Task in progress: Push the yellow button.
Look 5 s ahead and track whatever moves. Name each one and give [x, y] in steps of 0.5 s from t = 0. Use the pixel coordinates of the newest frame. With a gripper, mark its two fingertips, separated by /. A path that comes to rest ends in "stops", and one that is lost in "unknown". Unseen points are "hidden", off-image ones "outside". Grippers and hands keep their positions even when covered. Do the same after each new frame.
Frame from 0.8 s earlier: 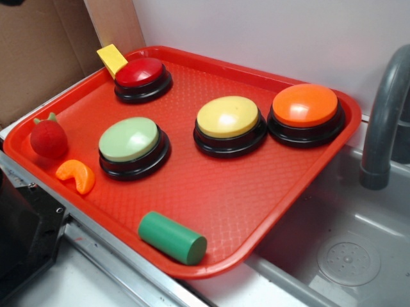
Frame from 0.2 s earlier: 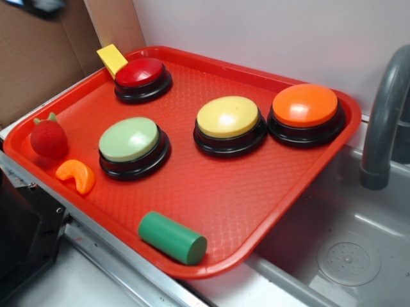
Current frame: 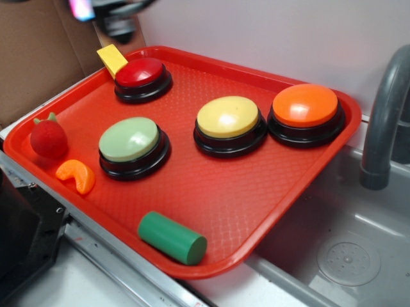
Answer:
robot's right gripper: [98, 29]/[125, 45] [175, 69]/[213, 95] [168, 100]/[202, 125] [168, 101]/[204, 125] [191, 101]/[225, 124] [207, 106]/[241, 126] [205, 103]/[238, 125] [191, 67]/[228, 88] [182, 70]/[220, 85] [176, 67]/[213, 76] [176, 55]/[213, 62]

